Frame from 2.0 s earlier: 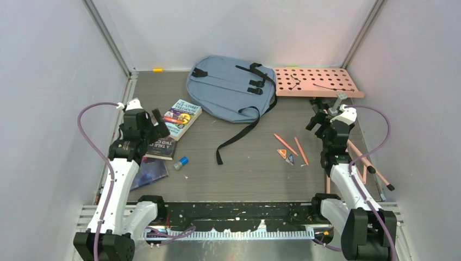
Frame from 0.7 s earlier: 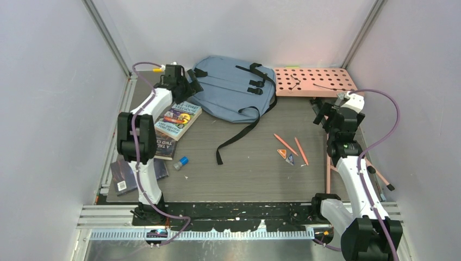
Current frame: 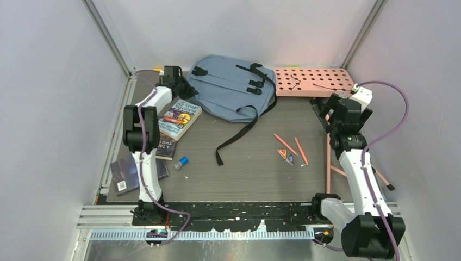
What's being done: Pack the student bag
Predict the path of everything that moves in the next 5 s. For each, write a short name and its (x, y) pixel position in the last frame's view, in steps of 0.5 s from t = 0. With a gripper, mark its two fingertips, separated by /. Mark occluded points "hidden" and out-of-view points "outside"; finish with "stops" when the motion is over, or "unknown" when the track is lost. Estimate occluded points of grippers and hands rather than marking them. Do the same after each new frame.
blue backpack: (231, 88) (232, 85) (232, 77) (232, 78) (232, 80) (243, 81) (250, 83) (252, 86) (257, 83) stops
robot's left gripper: (197, 93)/(197, 92) (198, 80)/(198, 80) (203, 56)/(203, 55) (201, 43)/(202, 43) (235, 59)/(236, 59) (250, 81)/(250, 82) (256, 89)/(256, 89) (258, 92)/(264, 98) (236, 73)/(256, 83) (240, 63)/(257, 69) (253, 77)/(256, 78)
robot's right gripper: (330, 109)/(352, 119) (339, 106)/(361, 118) (327, 101)/(349, 112) (320, 94)/(340, 105) (317, 88)/(337, 99) (298, 64)/(314, 77) (280, 56)/(290, 72) (274, 65)/(274, 66) (282, 68)/(282, 68) (283, 70)/(283, 70) (284, 72)/(284, 72)

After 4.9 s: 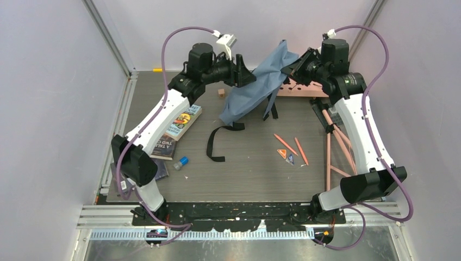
blue backpack: (259, 84) (261, 86) (241, 84) (225, 91) (220, 109) (218, 125) (233, 136) (248, 142) (248, 142) (248, 142) (246, 137)
robot's left gripper: (248, 75)/(257, 78) (256, 69)/(257, 70) (230, 57)/(231, 57) (227, 72)/(228, 72) (212, 70)/(213, 70) (225, 101)/(226, 101) (239, 119)/(250, 129) (217, 119)/(236, 129) (205, 136)/(224, 137) (208, 135)/(223, 135) (218, 128)/(218, 128)
robot's right gripper: (283, 71)/(283, 71) (285, 65)/(285, 65) (257, 46)/(257, 46) (244, 55)/(244, 55) (222, 59)/(222, 59) (238, 89)/(242, 89) (270, 103)/(291, 105) (279, 117)/(302, 121) (288, 130)/(309, 135) (285, 131)/(298, 135) (285, 122)/(286, 122)

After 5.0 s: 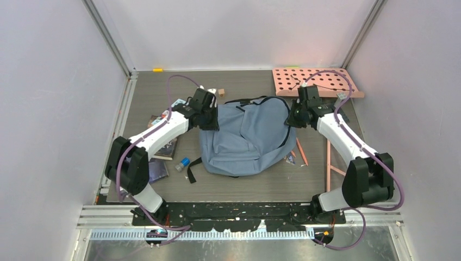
blue backpack: (246, 137) (242, 132) (238, 145) (238, 147) (238, 147) (240, 151) stops
robot's left gripper: (218, 128)/(219, 128) (211, 132)/(211, 132) (194, 140)/(213, 141) (189, 119)/(208, 120) (200, 126)/(208, 127) (207, 143)/(212, 143) (202, 138)/(212, 139) (212, 127)/(218, 127) (218, 125)/(221, 125) (218, 131)/(220, 130) (221, 129)/(221, 129)
robot's right gripper: (286, 123)/(286, 124) (282, 110)/(282, 110) (270, 103)/(285, 105) (249, 92)/(264, 93) (232, 107)/(244, 107) (227, 111)/(238, 112) (223, 119)/(234, 119) (234, 113)/(247, 113) (242, 109)/(255, 108) (251, 106)/(263, 106) (252, 107)/(264, 106)

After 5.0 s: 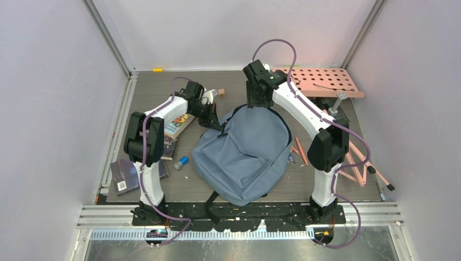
robot's left gripper: (221, 129)/(221, 129) (225, 117)/(225, 117) (228, 108)/(228, 108) (226, 108)/(227, 108) (226, 106)/(226, 105) (226, 105)/(226, 105) (226, 105)/(226, 105) (224, 103)/(225, 103) (217, 99)/(223, 91) (211, 119)/(220, 116) (217, 122)/(225, 121)
robot's right gripper: (252, 107)/(263, 106) (243, 109)/(254, 107) (234, 117)/(243, 113) (228, 109)/(236, 104) (225, 111)/(231, 106) (224, 114)/(229, 108) (222, 112)/(228, 105) (223, 105)/(223, 105) (225, 106)/(225, 106) (227, 110)/(227, 110) (228, 113)/(228, 113)

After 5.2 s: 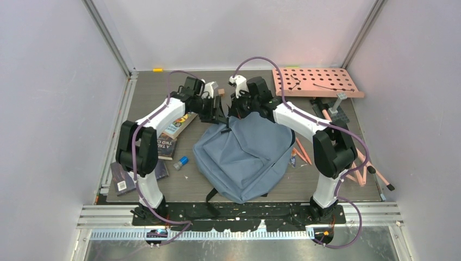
blue backpack: (243, 155) (246, 156) (246, 155) (241, 151) (231, 144) (227, 141) stops
robot's left gripper: (219, 123)/(227, 122) (225, 125)/(231, 125) (226, 125)/(227, 125) (216, 121)/(217, 121) (200, 120)/(201, 120) (190, 106)/(203, 103) (203, 99)/(214, 96) (197, 99)/(207, 90) (202, 98)/(210, 87) (210, 96)/(214, 90) (217, 91)/(217, 91)
robot's right gripper: (229, 113)/(229, 113) (232, 114)/(232, 114) (237, 111)/(237, 111) (248, 100)/(248, 100) (252, 82)/(252, 82) (247, 82)/(247, 82) (245, 83)/(245, 83) (240, 80)/(248, 79) (245, 85)/(254, 84) (248, 91)/(257, 90) (251, 93)/(257, 92)

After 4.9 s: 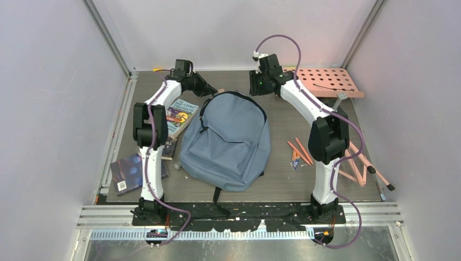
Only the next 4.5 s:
blue backpack: (227, 141) (232, 139) (236, 139) (236, 141) (235, 140) (234, 139) (234, 136) (234, 134) (234, 131) (234, 130)
robot's left gripper: (216, 91)/(217, 91) (224, 85)/(225, 85) (241, 87)/(242, 87) (238, 81)/(239, 81) (236, 80)/(236, 80) (235, 78)/(235, 77) (234, 77)/(234, 77) (222, 81)/(228, 74) (206, 86)/(216, 82) (209, 91)/(219, 88)
robot's right gripper: (250, 93)/(257, 92) (254, 94)/(257, 94) (248, 90)/(256, 89) (238, 86)/(246, 86) (233, 85)/(240, 85) (229, 84)/(234, 84) (225, 83)/(229, 83) (226, 82)/(226, 82) (228, 79)/(228, 79) (229, 79)/(229, 79)

